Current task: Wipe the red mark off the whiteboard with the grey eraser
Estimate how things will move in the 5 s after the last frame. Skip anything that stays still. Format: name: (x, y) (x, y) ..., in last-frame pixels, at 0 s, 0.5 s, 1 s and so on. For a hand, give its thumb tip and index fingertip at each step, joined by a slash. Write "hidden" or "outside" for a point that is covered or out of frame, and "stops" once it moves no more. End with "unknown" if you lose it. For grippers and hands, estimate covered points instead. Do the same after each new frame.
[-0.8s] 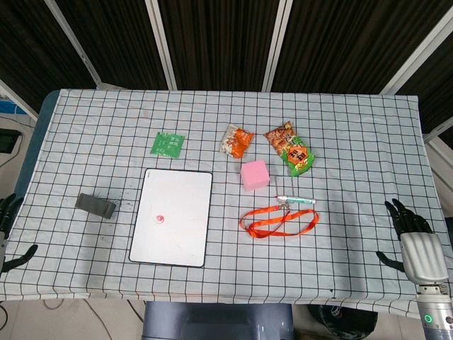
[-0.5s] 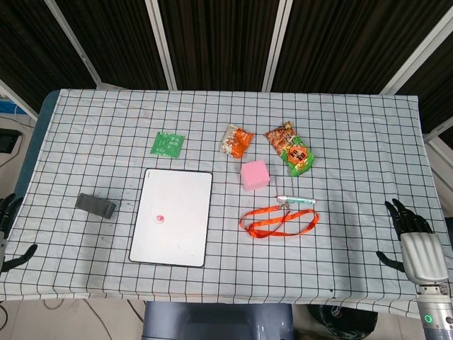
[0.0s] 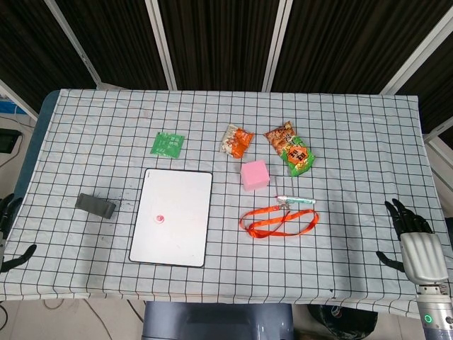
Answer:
grey eraser: (96, 205) (96, 205) (96, 205) (96, 205) (96, 205) (96, 205) (94, 205) (104, 200) (131, 199) (159, 204) (158, 213)
left robot hand: (35, 246)/(22, 198) (48, 239)/(48, 193) (60, 224)/(69, 182) (70, 216)/(83, 181) (82, 216)/(93, 188) (88, 215)/(97, 193) (89, 213)/(97, 195) (98, 209)/(106, 190) (125, 208)/(135, 190) (153, 212)/(166, 194) (151, 221)/(165, 203)

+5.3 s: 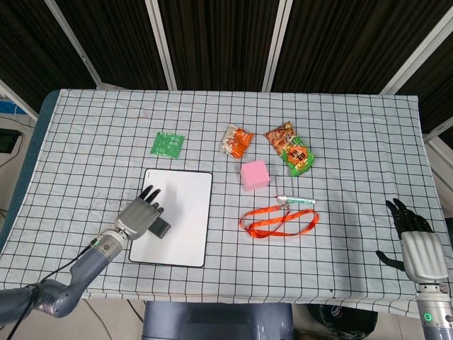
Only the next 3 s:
grey eraser: (152, 222) (156, 216) (153, 200) (121, 200) (100, 201) stops
left robot hand: (145, 229)/(161, 212) (149, 224)/(166, 206) (147, 208)/(161, 191) (115, 208)/(128, 188) (94, 211)/(108, 189) (91, 217)/(110, 181) (91, 212)/(110, 172)

